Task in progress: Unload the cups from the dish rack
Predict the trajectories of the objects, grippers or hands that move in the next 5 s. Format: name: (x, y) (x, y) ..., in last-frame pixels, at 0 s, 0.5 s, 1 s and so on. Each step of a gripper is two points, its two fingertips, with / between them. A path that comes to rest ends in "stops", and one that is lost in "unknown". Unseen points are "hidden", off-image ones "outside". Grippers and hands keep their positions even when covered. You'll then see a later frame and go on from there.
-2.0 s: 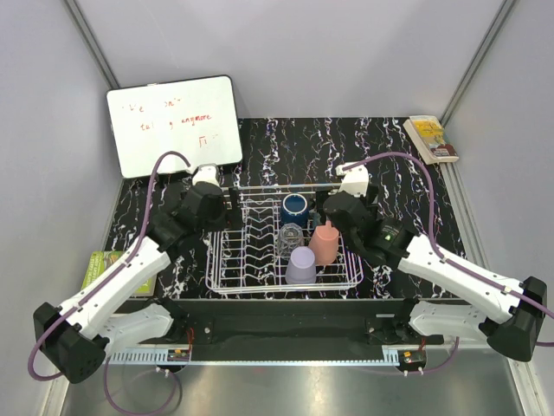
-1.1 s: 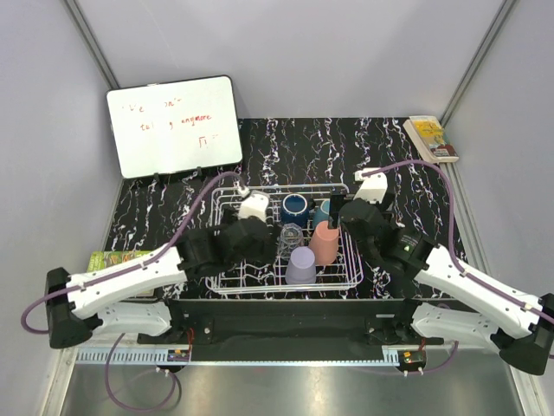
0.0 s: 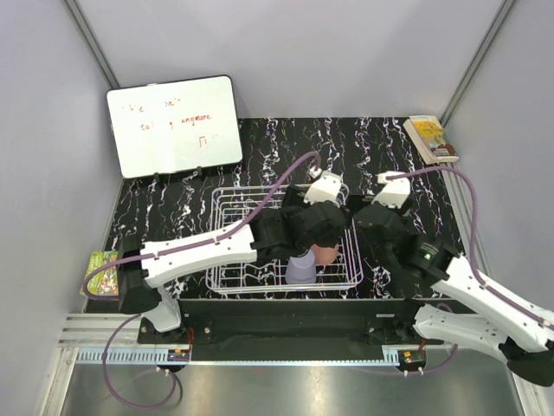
salmon pink cup: (324, 244) (324, 244) (324, 244) (324, 244) (324, 244) (324, 233) (301, 198) (289, 194) stops
left gripper: (338, 236)/(296, 218) (336, 234)/(300, 218) (339, 239)/(304, 222) (340, 243)/(308, 226) (337, 242)/(312, 228) (336, 231)/(313, 219) (302, 200)/(289, 181) (283, 192)/(270, 181) (278, 194)/(265, 186) stops
right gripper: (350, 222)/(395, 236) (366, 219)/(410, 239) (370, 220)/(414, 241) (370, 220)/(414, 241) (372, 221)/(415, 242) (372, 222)/(415, 243) (370, 221)/(409, 241) (351, 224)/(379, 235) (326, 207)/(342, 231) (291, 206)/(310, 200) (287, 204)/(304, 198)

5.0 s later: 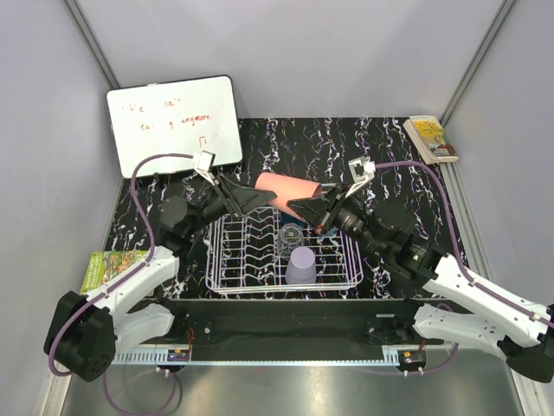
salmon pink cup: (288, 194) (325, 193) hidden (432, 199) (428, 197) (427, 195) (428, 195) (428, 195) (428, 195) hidden (428, 195)
left gripper: (276, 196)/(262, 187) (264, 180)/(250, 176) (249, 186)/(233, 182) (249, 198)/(230, 193) (248, 202)/(229, 198) (250, 204)/(230, 199) (251, 205)/(230, 200) (251, 205)/(230, 201) (259, 214)/(229, 212) (295, 251)/(252, 243) (315, 273)/(274, 263)
right gripper: (287, 204)/(304, 198) (330, 193)/(345, 189) (378, 171)/(388, 172) (413, 183)/(419, 185) (422, 184)/(427, 187) (421, 181)/(427, 184) (422, 183)/(428, 186) (411, 151)/(428, 167) (383, 153)/(406, 170) (369, 192)/(390, 202) (361, 205)/(383, 213)

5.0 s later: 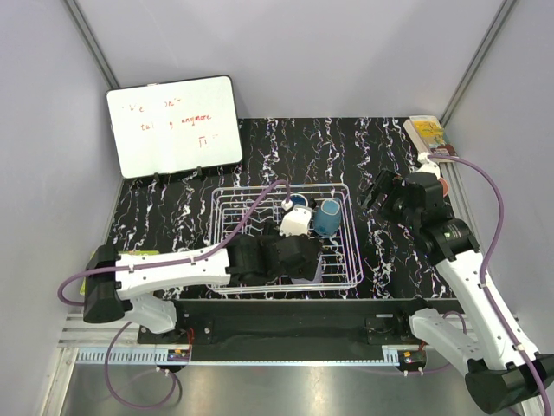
lavender cup: (306, 265) (307, 265) (307, 265) (308, 265) hidden (264, 197) (287, 193) (294, 197) (300, 197) (312, 202) hidden
left gripper: (315, 274)/(274, 263) (322, 264)/(280, 258) (327, 267)/(292, 258) (324, 266)/(295, 258) (314, 255)/(288, 248) (261, 196)/(243, 191) (273, 188)/(259, 184) (276, 191)/(264, 186) (281, 195)/(269, 189) (281, 191)/(268, 186) (264, 197)/(245, 193)
right gripper: (361, 205)/(383, 213) (359, 204)/(382, 213) (360, 205)/(382, 213) (361, 208)/(382, 216) (361, 209)/(383, 217) (348, 196)/(364, 213) (332, 193)/(349, 200) (323, 191)/(337, 193) (306, 194)/(321, 191) (319, 198)/(333, 194) (376, 182)/(387, 181)

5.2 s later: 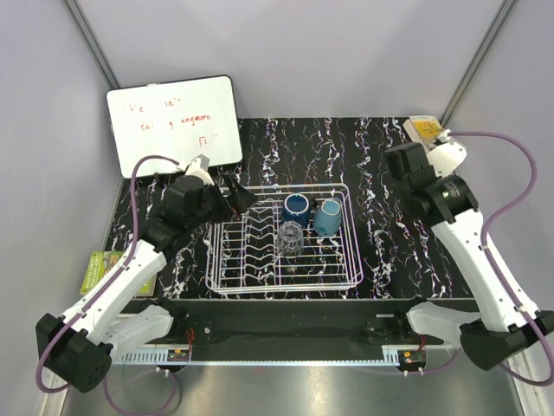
lavender cup: hidden (442, 163) (439, 170) (436, 178) (434, 182) (432, 186) stops
left gripper: (257, 199)/(237, 196) (255, 204)/(235, 201) (256, 206)/(235, 203) (257, 206)/(235, 204) (256, 206)/(235, 204) (255, 207)/(234, 205) (254, 216)/(226, 215) (265, 233)/(229, 228) (288, 236)/(251, 229) (304, 230)/(269, 224) (304, 236)/(273, 229)
right gripper: (396, 177)/(407, 177) (434, 152)/(441, 157) (433, 158)/(440, 162) (432, 163)/(439, 167) (429, 164)/(438, 168) (420, 153)/(438, 167) (368, 160)/(396, 176) (330, 200)/(368, 205) (329, 217)/(374, 220) (332, 217)/(377, 222) (332, 219)/(377, 224)

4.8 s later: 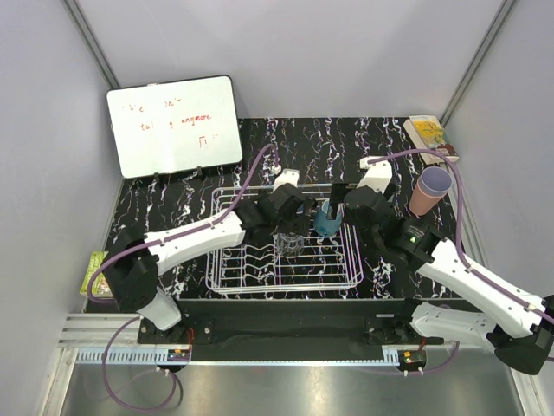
clear faceted glass: (291, 238) (291, 238) (291, 237) (290, 204) (280, 205) (291, 196) (291, 198) (297, 199) (318, 199) hidden (414, 197)
left gripper: (305, 233)/(272, 227) (304, 242)/(276, 234) (300, 239)/(278, 232) (292, 204)/(278, 189) (281, 201)/(265, 195) (284, 194)/(271, 187) (282, 197)/(270, 189) (282, 198)/(270, 190) (287, 196)/(273, 190) (286, 196)/(270, 192) (280, 199)/(262, 196)
right gripper: (332, 218)/(377, 224) (332, 221)/(377, 225) (334, 224)/(377, 229) (334, 223)/(371, 231) (323, 209)/(338, 234) (310, 212)/(332, 225) (297, 212)/(318, 206) (291, 210)/(309, 203) (311, 209)/(328, 203) (361, 210)/(372, 209) (398, 192)/(408, 194)

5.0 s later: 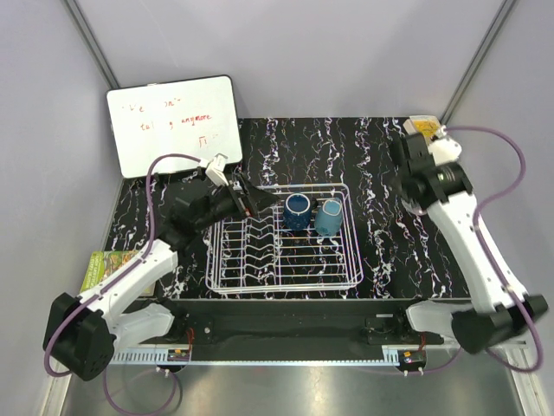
clear faceted glass: (414, 197) (395, 141) (391, 154) (395, 173) (396, 181) (396, 181) (396, 181) hidden hidden hidden hidden
left gripper: (280, 199)/(261, 197) (279, 201)/(260, 199) (279, 206)/(258, 203) (278, 208)/(257, 206) (278, 209)/(257, 207) (278, 210)/(256, 208) (282, 213)/(256, 210) (291, 218)/(260, 213) (308, 215)/(279, 210) (313, 214)/(286, 210) (315, 212)/(289, 210)
right gripper: (402, 191)/(411, 192) (385, 135)/(393, 139) (381, 146)/(388, 150) (385, 161)/(393, 164) (385, 167)/(394, 172) (374, 148)/(394, 159) (355, 138)/(380, 153) (332, 172)/(356, 180) (326, 182)/(352, 192) (325, 186)/(350, 195) (325, 187)/(350, 196)

